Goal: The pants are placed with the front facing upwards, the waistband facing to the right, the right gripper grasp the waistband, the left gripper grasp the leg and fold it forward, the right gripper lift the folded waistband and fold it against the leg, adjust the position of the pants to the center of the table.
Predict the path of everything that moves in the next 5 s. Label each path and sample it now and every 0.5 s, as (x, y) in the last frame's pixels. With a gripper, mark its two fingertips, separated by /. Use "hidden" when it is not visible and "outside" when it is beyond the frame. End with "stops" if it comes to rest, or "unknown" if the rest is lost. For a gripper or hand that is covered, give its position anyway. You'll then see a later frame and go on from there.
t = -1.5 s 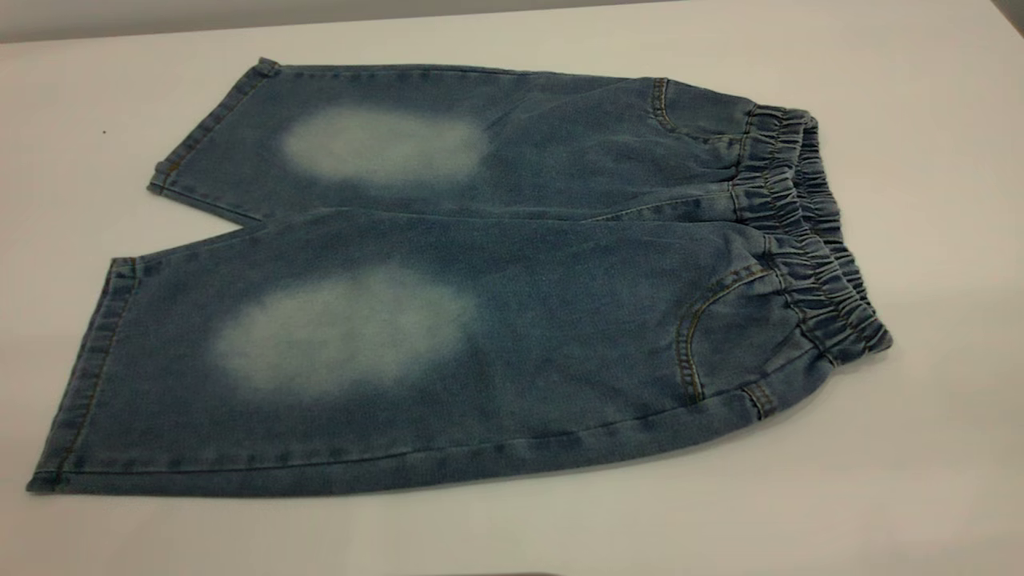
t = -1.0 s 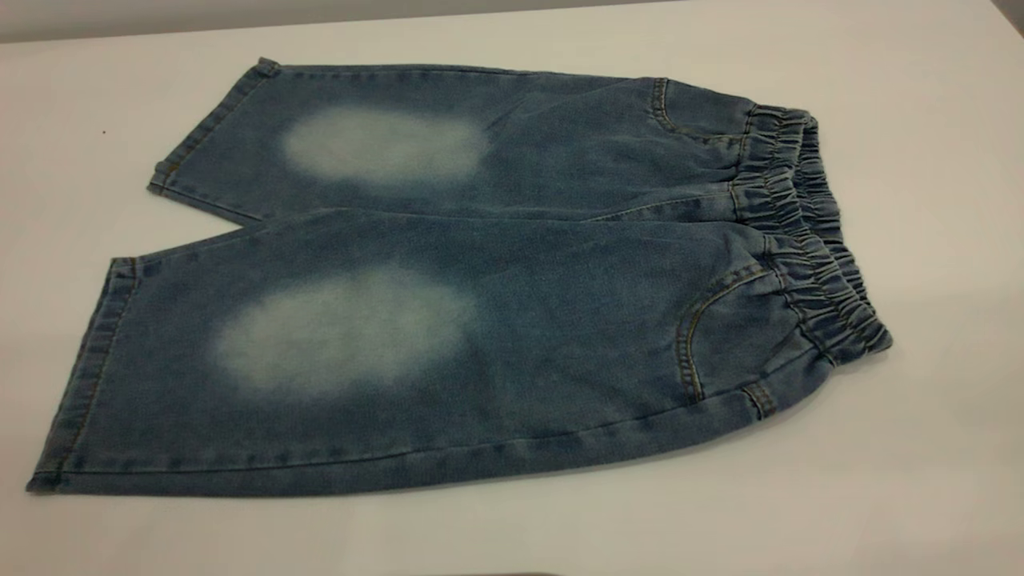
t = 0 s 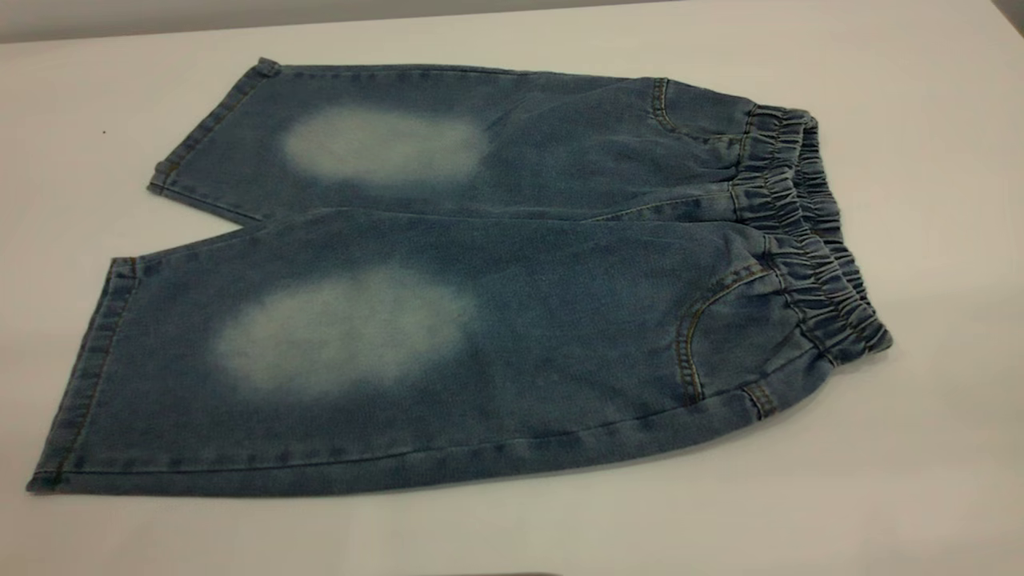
robot's left gripper: outside outside outside outside outside/(29, 130) (128, 207)/(182, 216) (129, 200)/(184, 210) (129, 200)/(184, 209) (130, 198)/(184, 208) (129, 201)/(184, 211) (99, 228)/(152, 246)
robot's right gripper: outside outside outside outside (797, 277)/(868, 332) (794, 320)/(852, 379) (816, 333)/(869, 391) (816, 297)/(867, 348) (791, 304)/(836, 359) (803, 343)/(822, 364) (805, 324)/(808, 328)

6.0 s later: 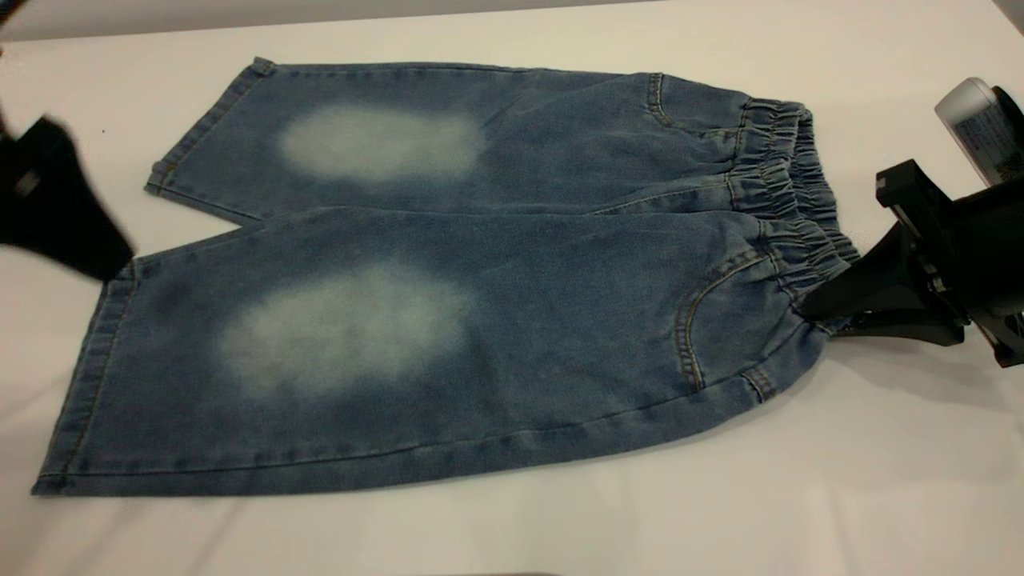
blue denim pants: (443, 277) (443, 277) (442, 277) (441, 275) (440, 267) (444, 280) (460, 288) (481, 272) (498, 249) (515, 227) (520, 222)
robot's left gripper: (63, 248)/(111, 277) outside (18, 456)/(45, 511) (65, 463)/(91, 511) (94, 451)/(98, 456) (28, 301)/(33, 307) outside (38, 101)/(46, 105) (157, 52)/(163, 55) (233, 57)/(240, 60) (265, 45)/(287, 56)
robot's right gripper: (802, 319)/(805, 323) (791, 306)/(794, 309) (789, 303)/(792, 307) (788, 302)/(791, 305) (762, 254)/(764, 258) (757, 268)/(759, 273) (805, 430)/(808, 437) (797, 395)/(799, 402) (774, 293)/(776, 300) (762, 199)/(763, 205) (772, 198)/(776, 213)

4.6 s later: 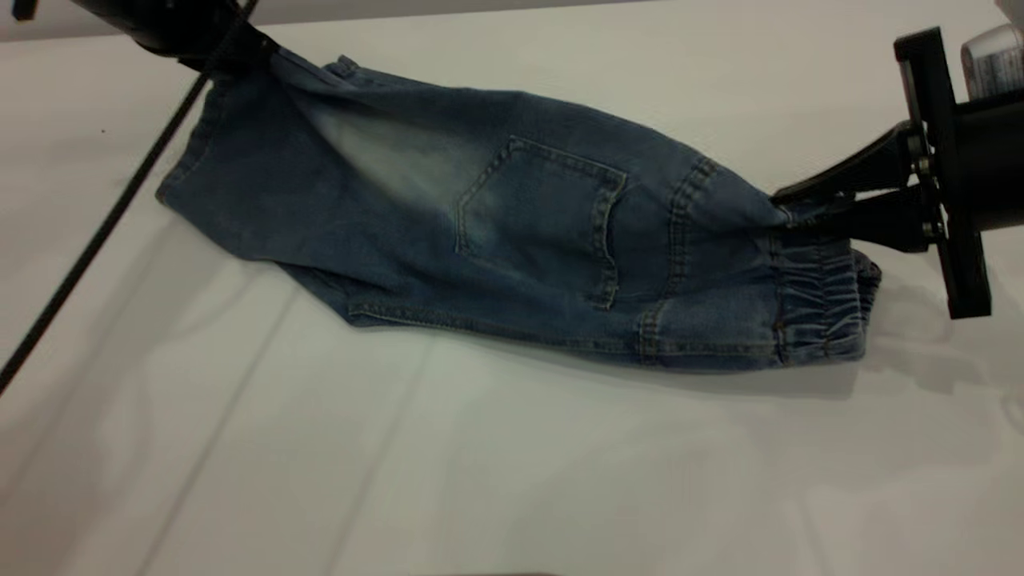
blue denim pants: (520, 221) (520, 223) (520, 224) (520, 224) (514, 216) (506, 207) (516, 195) (532, 182) (539, 164) (521, 126) (557, 146)
robot's left gripper: (249, 57)/(256, 60) (258, 46)/(294, 62) (244, 42)/(291, 60) (247, 48)/(291, 64) (268, 65)/(311, 82) (295, 107)/(336, 127) (384, 126)/(423, 151) (497, 211)/(534, 240) (530, 193)/(570, 222) (404, 206)/(444, 228) (481, 205)/(521, 231)
robot's right gripper: (768, 209)/(770, 215) (767, 174)/(777, 208) (721, 187)/(753, 291) (750, 363)/(808, 440) (758, 321)/(808, 389) (784, 331)/(789, 336) (748, 158)/(753, 163) (738, 19)/(743, 25) outside outside outside

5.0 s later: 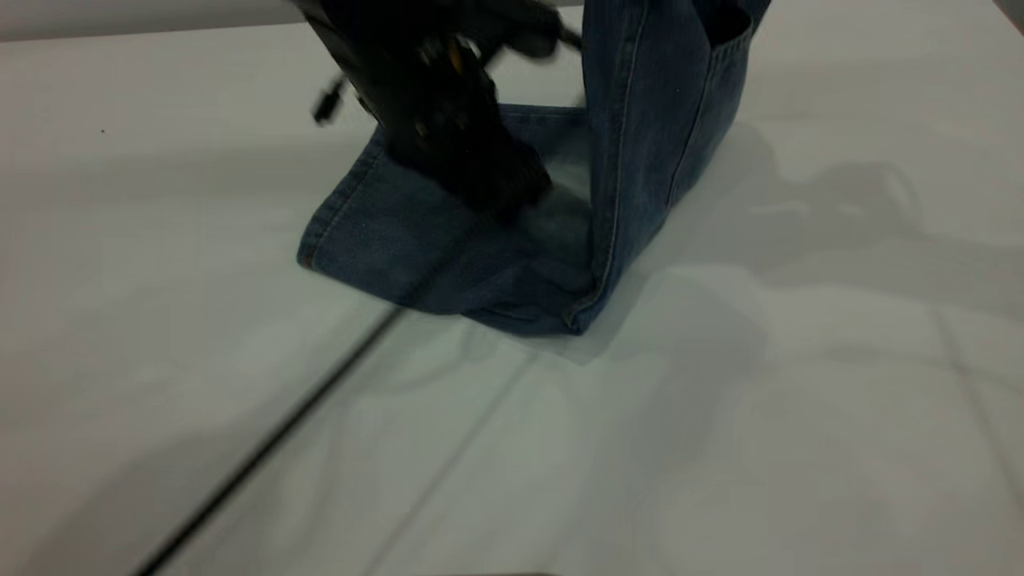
blue denim pants: (560, 147) (555, 168) (510, 180) (486, 195) (462, 210) (458, 213) (458, 213) (455, 214) (421, 242) (400, 258) (400, 258)
robot's left gripper: (473, 192)/(513, 217) outside outside outside outside outside/(337, 17) (366, 168)/(395, 199) (368, 212)/(400, 238) (332, 266)/(376, 281) (333, 285)/(380, 294) outside
robot's right gripper: outside outside (435, 48)/(443, 51) (360, 102)/(389, 111) (343, 69)/(409, 91) outside outside outside outside outside outside

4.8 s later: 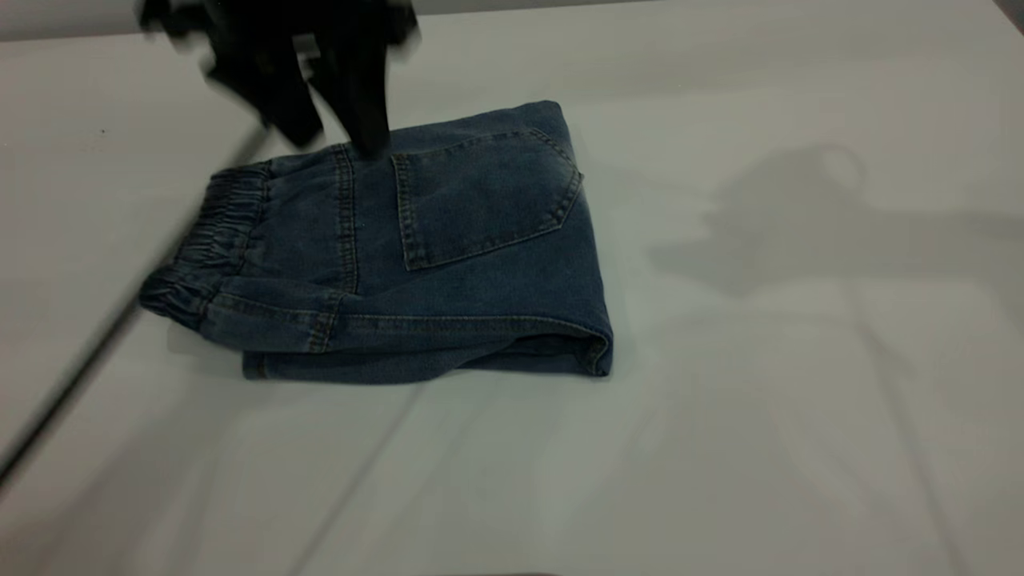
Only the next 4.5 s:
robot's left gripper: (325, 152)/(375, 158) outside outside outside outside outside outside outside outside outside

